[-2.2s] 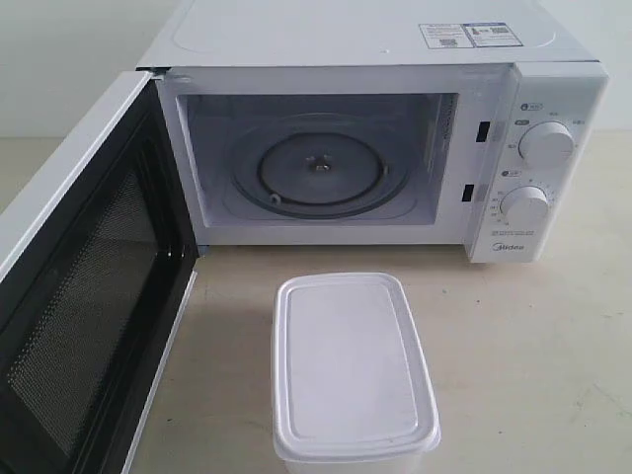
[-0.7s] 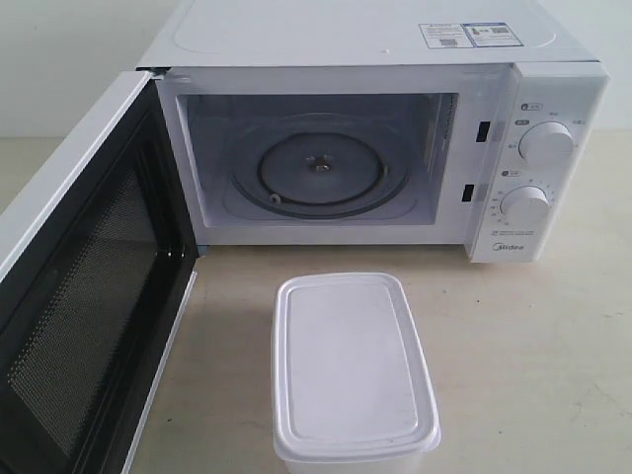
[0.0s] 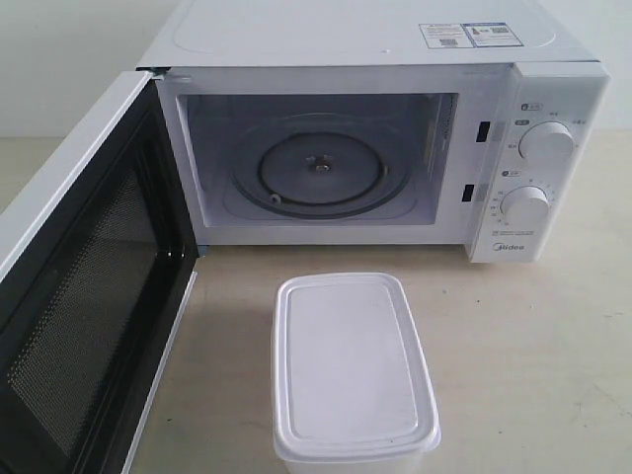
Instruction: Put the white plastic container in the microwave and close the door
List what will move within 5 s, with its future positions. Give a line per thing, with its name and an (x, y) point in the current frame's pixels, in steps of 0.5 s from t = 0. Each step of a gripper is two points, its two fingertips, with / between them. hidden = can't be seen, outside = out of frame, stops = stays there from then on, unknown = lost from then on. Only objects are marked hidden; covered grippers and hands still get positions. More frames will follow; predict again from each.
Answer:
white plastic container: (353, 372) (353, 372) (353, 372) (353, 372) (353, 372) (349, 373) (345, 373) (339, 374) (341, 348) (358, 278) (355, 264)
robot's right gripper: outside (617, 172)/(617, 172) (479, 235)/(479, 235) (449, 306)/(449, 306) (436, 293)/(450, 319) (411, 327)/(431, 352) (399, 334)/(419, 358) (395, 355)/(403, 363) (402, 341)/(404, 342) (433, 260)/(435, 262) (450, 256)/(452, 258)

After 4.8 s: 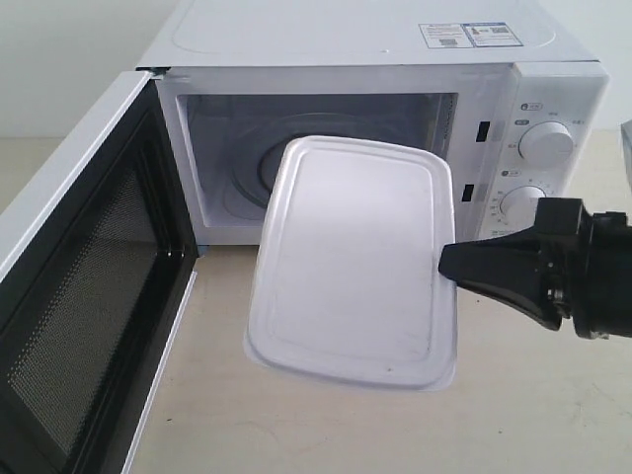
white plastic container: (355, 263) (363, 254) (381, 235) (400, 229) (419, 223) (410, 226) (382, 237) (354, 247) (326, 216) (318, 180) (310, 168)
robot's right gripper: (445, 261)/(447, 264) (458, 253)/(460, 255) (490, 234)/(492, 237) (547, 227)/(549, 230) (537, 218)/(540, 221) (526, 330)/(527, 332) (545, 302)/(545, 305) (471, 277)/(473, 281) (364, 241)/(365, 244) (370, 196)/(370, 200) (340, 185)/(341, 189)

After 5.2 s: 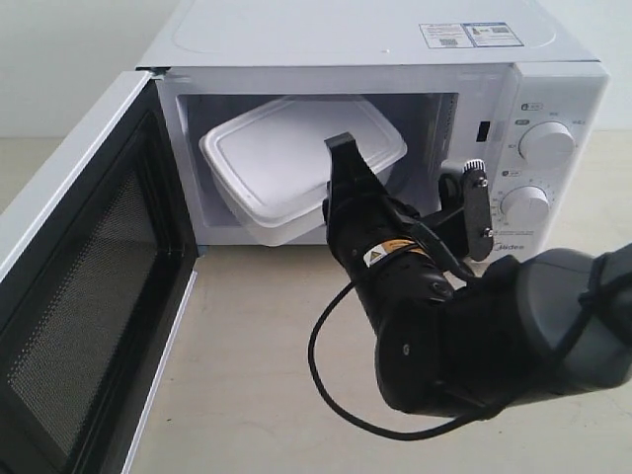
white plastic container: (302, 167) (319, 160) (319, 158) (315, 157) (312, 155) (310, 163) (310, 163) (310, 163) (310, 163) (306, 157) (303, 151)
robot's right gripper: (338, 185)/(339, 188) (350, 173)/(351, 176) (348, 166)/(349, 169) (343, 163)/(344, 166) (339, 157)/(340, 160) (337, 142)/(353, 176) (317, 160)/(343, 190) (278, 225)/(278, 225) (288, 198)/(288, 198) (288, 179)/(288, 179) (285, 203)/(285, 203)

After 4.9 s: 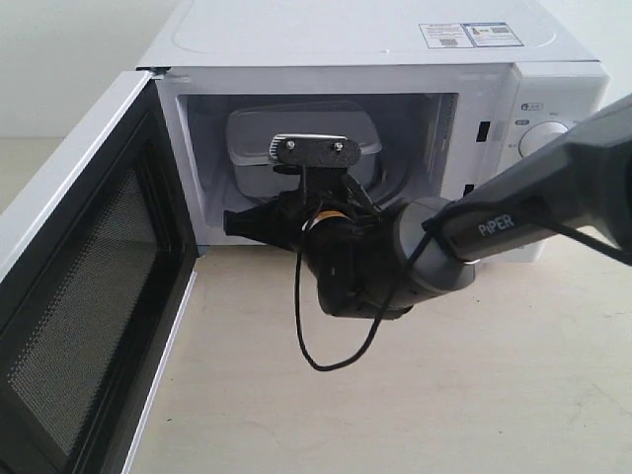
robot's right gripper: (283, 197)/(283, 197) (320, 224)/(320, 224) (316, 231)/(316, 231) (323, 209)/(323, 209) (526, 157)/(526, 157) (539, 132)/(539, 132) (544, 123)/(544, 123) (539, 133)/(539, 133) (537, 136)/(537, 136) (524, 160)/(524, 160) (517, 177)/(517, 177)

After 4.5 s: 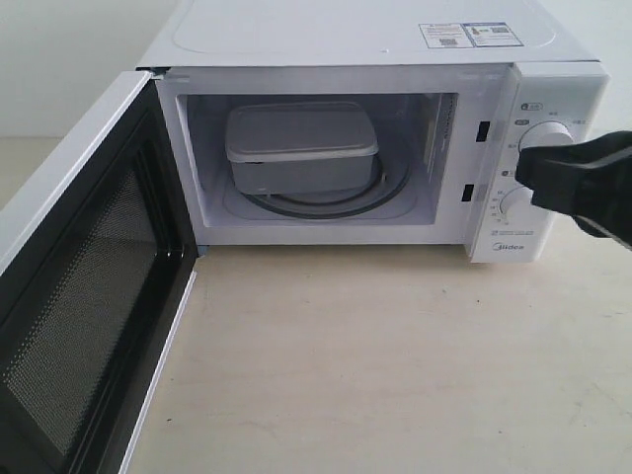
microwave door: (84, 290) (84, 290) (84, 290) (93, 294) (137, 300) (228, 287) (306, 246) (326, 193) (329, 187) stops
robot's left gripper: outside outside outside outside (65, 268)/(67, 270) (186, 250)/(188, 252) (269, 158)/(272, 160) (262, 88)/(265, 90) (236, 113)/(239, 116) (163, 107)/(166, 110) (144, 109)/(147, 112)
robot's right gripper: (524, 160)/(524, 160) (517, 177)/(517, 177) (511, 195)/(511, 195) (549, 136)/(549, 136) outside outside outside (585, 150)/(585, 150) (422, 161)/(422, 161) (430, 130)/(430, 130) (446, 110)/(446, 110)

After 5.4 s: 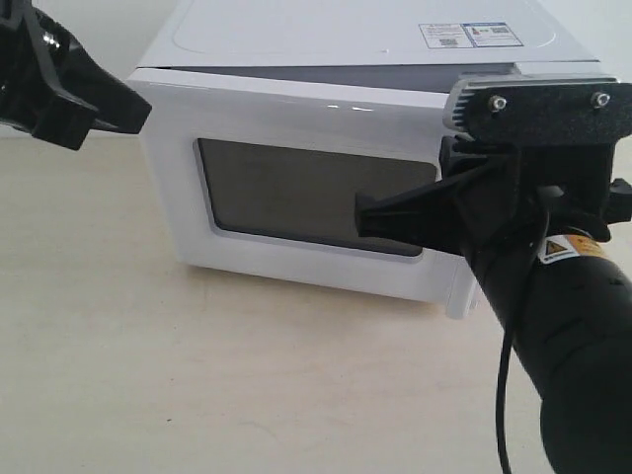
microwave door: (329, 189) (329, 189) (329, 182) (328, 176) (326, 172) (324, 167) stops
robot's left gripper: (143, 116)/(146, 118) (148, 132)/(152, 134) (154, 131)/(157, 133) (161, 128)/(165, 130) (141, 103)/(144, 105) (139, 101)/(142, 104) (84, 78)/(87, 80) outside outside outside outside
robot's right gripper: (452, 143)/(452, 143) (463, 131)/(463, 131) (471, 118)/(471, 118) (435, 99)/(435, 99) (426, 89)/(426, 89) (426, 79)/(426, 79) (562, 51)/(562, 51) outside stops

